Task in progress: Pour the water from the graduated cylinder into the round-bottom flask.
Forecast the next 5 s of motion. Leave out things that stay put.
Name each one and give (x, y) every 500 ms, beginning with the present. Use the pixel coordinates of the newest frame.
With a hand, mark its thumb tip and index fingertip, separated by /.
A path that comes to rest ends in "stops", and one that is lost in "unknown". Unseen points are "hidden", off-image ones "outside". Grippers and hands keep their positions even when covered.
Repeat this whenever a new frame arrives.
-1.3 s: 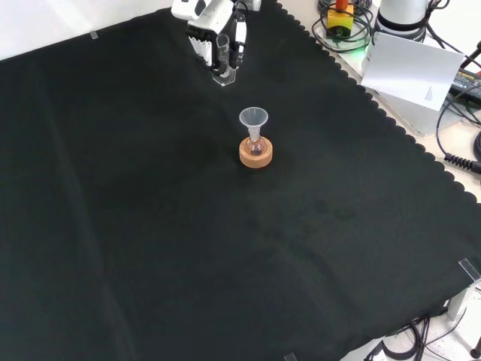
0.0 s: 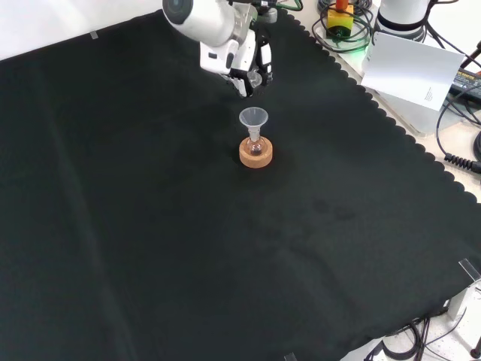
clear graduated cylinder: (252, 76) (257, 83) (256, 84) (255, 84) (254, 84) (254, 84) (255, 84) (256, 85) (257, 86) (258, 86) (255, 80)
white five-fingered robot hand: (265, 81)/(250, 92) (268, 88)/(255, 101) (267, 87)/(252, 101) (265, 86)/(250, 101) (264, 85)/(249, 101) (265, 85)/(250, 101) (266, 84)/(251, 101) (267, 83)/(251, 102) (268, 83)/(252, 102) (268, 83)/(253, 102) (266, 77)/(250, 96)

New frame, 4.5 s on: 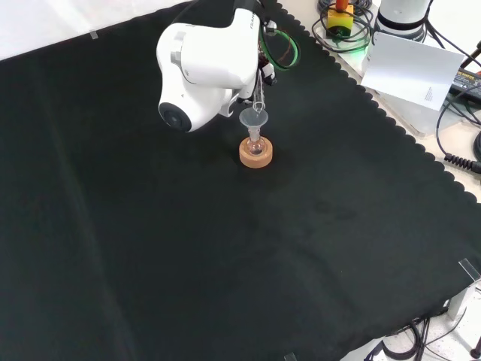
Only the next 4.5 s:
clear graduated cylinder: (258, 86) (255, 80) (258, 84) (257, 84) (257, 84) (257, 84) (258, 85) (258, 85) (251, 79) (242, 71)
white five-fingered robot hand: (268, 83)/(253, 102) (266, 77)/(250, 96) (268, 80)/(253, 100) (268, 80)/(252, 100) (268, 80)/(252, 100) (268, 80)/(252, 100) (268, 83)/(252, 102) (269, 83)/(253, 100) (262, 77)/(247, 93) (254, 70)/(238, 83)

